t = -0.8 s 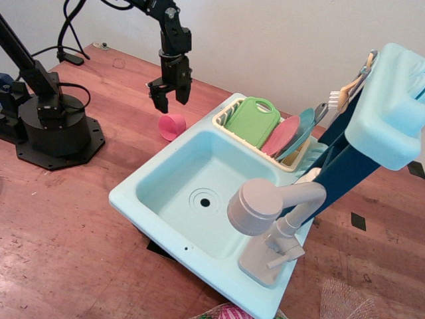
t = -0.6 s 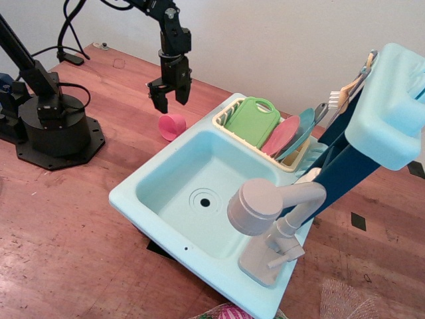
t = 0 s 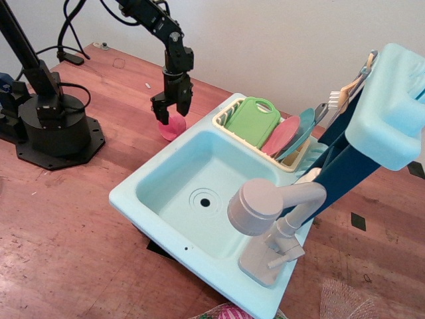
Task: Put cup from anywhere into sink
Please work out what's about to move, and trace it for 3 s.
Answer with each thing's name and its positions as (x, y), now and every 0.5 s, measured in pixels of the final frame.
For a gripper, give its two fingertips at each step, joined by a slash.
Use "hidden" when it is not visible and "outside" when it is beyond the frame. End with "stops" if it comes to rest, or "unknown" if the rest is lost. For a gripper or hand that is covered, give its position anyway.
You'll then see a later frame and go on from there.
pink plastic cup: (172, 128) (173, 128) (166, 133) (169, 136) (186, 115) (209, 88) (235, 69)
black robot gripper: (165, 124)/(184, 116) (166, 128)/(185, 120) (169, 135)/(184, 129) (178, 137)/(185, 134) (196, 114)/(201, 112) (220, 86)/(225, 84) (248, 68)/(254, 66)

